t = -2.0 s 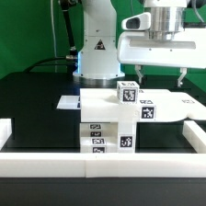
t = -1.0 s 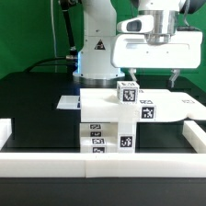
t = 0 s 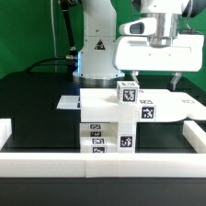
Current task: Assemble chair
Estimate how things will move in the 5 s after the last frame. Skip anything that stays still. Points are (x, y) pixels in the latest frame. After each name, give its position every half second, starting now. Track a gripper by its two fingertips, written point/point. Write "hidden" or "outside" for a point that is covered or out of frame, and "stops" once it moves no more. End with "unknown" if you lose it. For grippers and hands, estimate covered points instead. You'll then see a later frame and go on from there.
gripper: (141, 91)/(168, 91) (138, 96)/(165, 97) (137, 99)/(163, 101) (142, 103)/(168, 105) (141, 104)/(167, 106) (142, 106)/(168, 109) (143, 107)/(169, 109) (143, 107)/(168, 110) (141, 108)/(166, 111) (139, 109)/(165, 112) (143, 110)/(161, 112)

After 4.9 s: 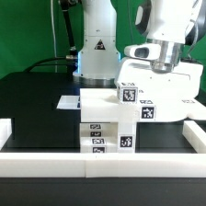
white cube nut with tags: hidden hidden hidden hidden (145, 77) (140, 74) (136, 70) (132, 66) (128, 64) (124, 67) (122, 69)
gripper: (142, 110)/(163, 112) (147, 110)/(158, 112) (142, 110)/(153, 112) (137, 99)/(149, 100) (141, 79)/(154, 79) (134, 77)/(147, 77) (129, 71)/(143, 71) (124, 69)/(139, 70) (120, 67)/(135, 67) (115, 70)/(131, 71) (114, 72)/(130, 73)

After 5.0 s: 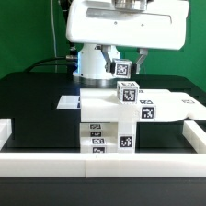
white cube nut with tags: (122, 69) (121, 70) (122, 73) (123, 75) (123, 76) (123, 77) (122, 77) (118, 79) (117, 79) (115, 80) (115, 80)
white chair assembly: (135, 117) (135, 117) (135, 117) (135, 117) (135, 117) (134, 117) (134, 117) (131, 117) (130, 116) stops
gripper: (114, 72)/(130, 73) (112, 74)/(128, 75) (113, 76)/(128, 77) (116, 78)/(132, 79) (115, 79)/(130, 80) (115, 80)/(130, 81) (114, 81)/(129, 82) (110, 82)/(125, 83) (106, 83)/(122, 84) stops

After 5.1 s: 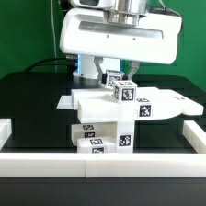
white cube nut with tags: (115, 80) (115, 80) (110, 80) (112, 82) (114, 83) (115, 83) (115, 83) (115, 83) (115, 83) (115, 83) (112, 82)
gripper: (106, 83)/(122, 84) (106, 83)/(122, 85) (102, 83)/(115, 85) (103, 84)/(112, 86) (104, 84)/(108, 87) (105, 84)/(112, 88) (102, 83)/(122, 88) (98, 84)/(127, 88) (96, 83)/(130, 87) (94, 83)/(130, 86) (94, 83)/(126, 85)

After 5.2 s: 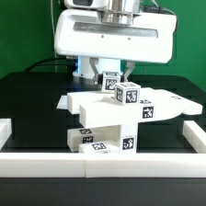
white cube nut with tags: (111, 82) (110, 83) (109, 83) stops
gripper: (102, 84)/(118, 85) (102, 84)/(117, 86) (101, 84)/(114, 86) (102, 86)/(110, 89) (104, 88)/(108, 90) (107, 88)/(106, 90) (110, 89)/(104, 91) (113, 88)/(102, 92) (111, 87)/(114, 92) (104, 87)/(120, 92) (98, 87)/(125, 92)

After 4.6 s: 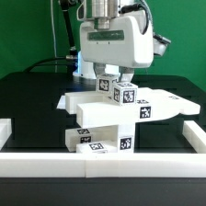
gripper: (103, 87)/(121, 92) (97, 87)/(125, 91) (91, 86)/(123, 90) (93, 86)/(117, 89) (98, 87)/(111, 88) (100, 87)/(109, 89) (104, 87)/(106, 89) (108, 87)/(105, 89) (111, 86)/(107, 90) (104, 85)/(116, 90) (98, 85)/(123, 90)

